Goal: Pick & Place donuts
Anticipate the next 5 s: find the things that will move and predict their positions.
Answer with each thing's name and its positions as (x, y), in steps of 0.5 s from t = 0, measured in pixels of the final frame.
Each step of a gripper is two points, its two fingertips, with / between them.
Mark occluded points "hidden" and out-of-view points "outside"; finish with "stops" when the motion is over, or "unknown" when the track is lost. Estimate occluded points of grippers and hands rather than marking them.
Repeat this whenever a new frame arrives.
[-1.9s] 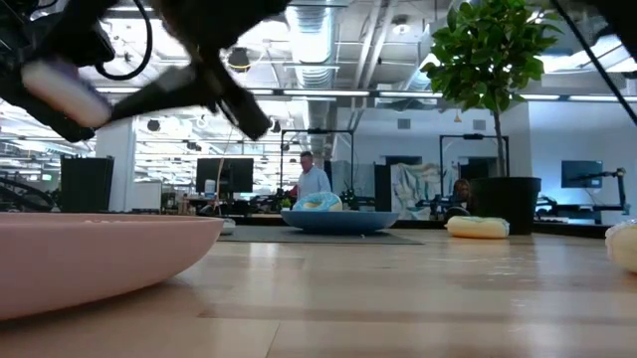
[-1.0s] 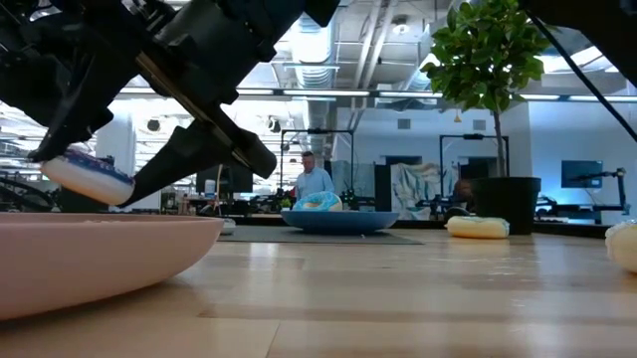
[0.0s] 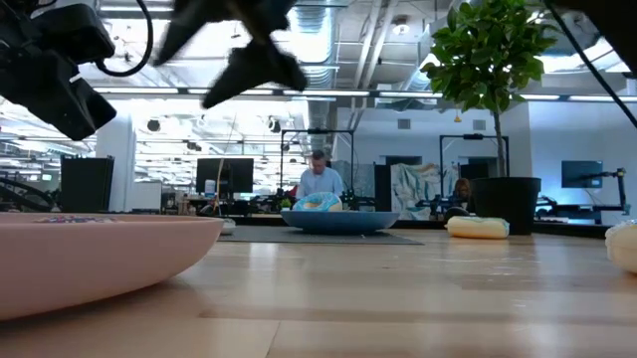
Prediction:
golden donut with pale icing: hidden hidden hidden hidden hidden hidden hidden hidden hidden (160, 205) (175, 142)
robot's left gripper: (91, 129)/(91, 129) (113, 116)/(113, 116) (148, 110)/(148, 110) (165, 106)/(167, 96) (171, 121)/(183, 99) (151, 188)/(170, 175) (166, 207)/(180, 205) (152, 228)/(166, 231) (150, 230)/(162, 230) (157, 215)/(169, 214) (200, 135)/(218, 112)
robot's right gripper: (169, 70)/(207, 105) (330, 144)/(332, 146) (464, 154)/(466, 155) (490, 180)/(492, 181) (480, 178)/(482, 179) (456, 154)/(458, 156) stops

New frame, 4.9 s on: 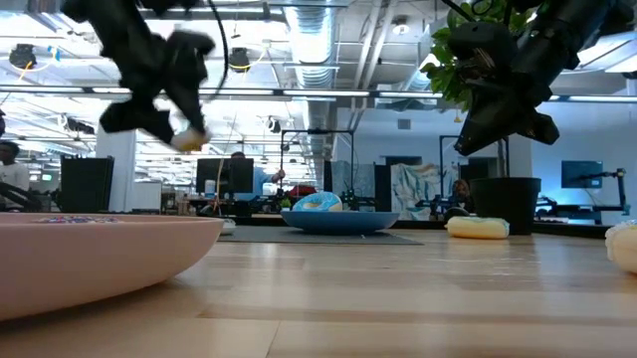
golden donut with pale icing: (189, 140) (117, 149) (45, 157) (2, 162) hidden hidden hidden hidden hidden hidden hidden
robot's left gripper: (185, 154)/(203, 137) (165, 138)/(197, 98) (8, 172)/(61, 154) outside outside outside outside outside outside outside/(18, 114) (200, 102)/(218, 95)
robot's right gripper: (459, 153)/(460, 155) (465, 155)/(465, 156) (465, 155)/(465, 156) (465, 155)/(466, 156) (465, 155)/(466, 156) (467, 156)/(467, 157) (467, 156)/(467, 157) (467, 156)/(467, 157) (467, 156)/(467, 157) (458, 149)/(458, 150) (439, 130)/(439, 132)

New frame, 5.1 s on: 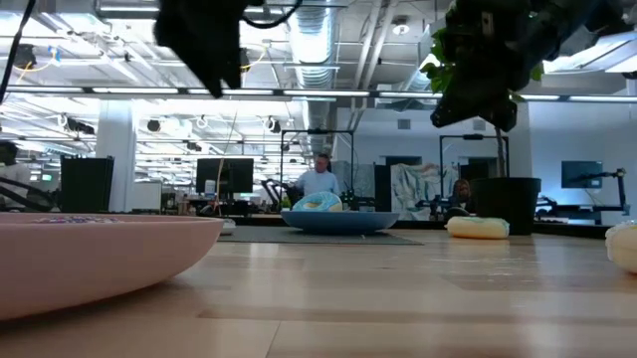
cream donut with drizzle: (478, 228) (478, 228) (478, 228) (478, 228) (477, 227) (457, 214) (387, 177) (374, 196) (370, 204) (369, 205) (366, 207)
robot's left gripper: (218, 99)/(232, 91) (208, 116)/(205, 112) (157, 129)/(150, 113) (161, 126)/(156, 111) (166, 130)/(166, 116) stops
robot's right gripper: (433, 124)/(433, 125) (414, 111)/(417, 116) (428, 146)/(450, 162) (475, 190)/(511, 196) (481, 245)/(518, 244) (465, 224)/(482, 227) (380, 184)/(391, 190) (366, 208)/(379, 210) (370, 210)/(392, 213) (376, 198)/(399, 200) (388, 170)/(410, 173)

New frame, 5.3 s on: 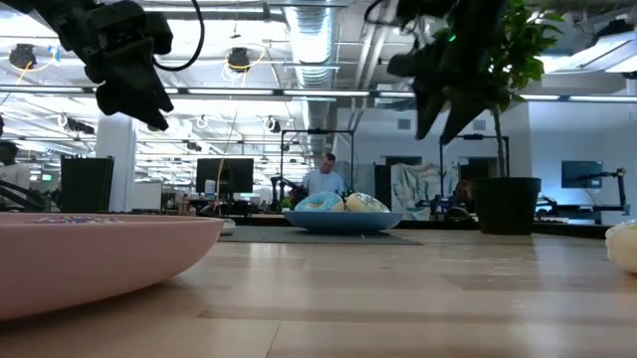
robot's left gripper: (169, 127)/(172, 111) (178, 109)/(174, 92) (142, 113)/(155, 98) outside outside outside outside outside outside outside outside
robot's right gripper: (421, 141)/(442, 145) (500, 178)/(511, 180) (543, 193)/(543, 193) (545, 189)/(545, 189) (541, 187)/(541, 187) (533, 183)/(533, 183) (527, 180)/(527, 180) (519, 179)/(519, 179) stops

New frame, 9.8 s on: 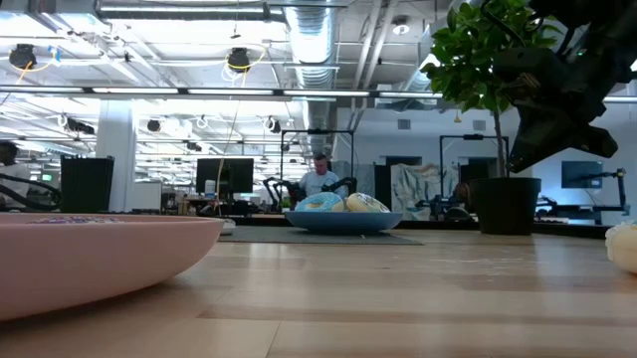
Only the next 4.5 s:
golden donut with pale icing: hidden hidden hidden hidden hidden hidden (59, 44) (48, 130) (23, 156) (13, 198)
robot's left gripper: outside outside outside outside outside outside (138, 56)/(159, 7) (104, 145)/(112, 102) outside outside

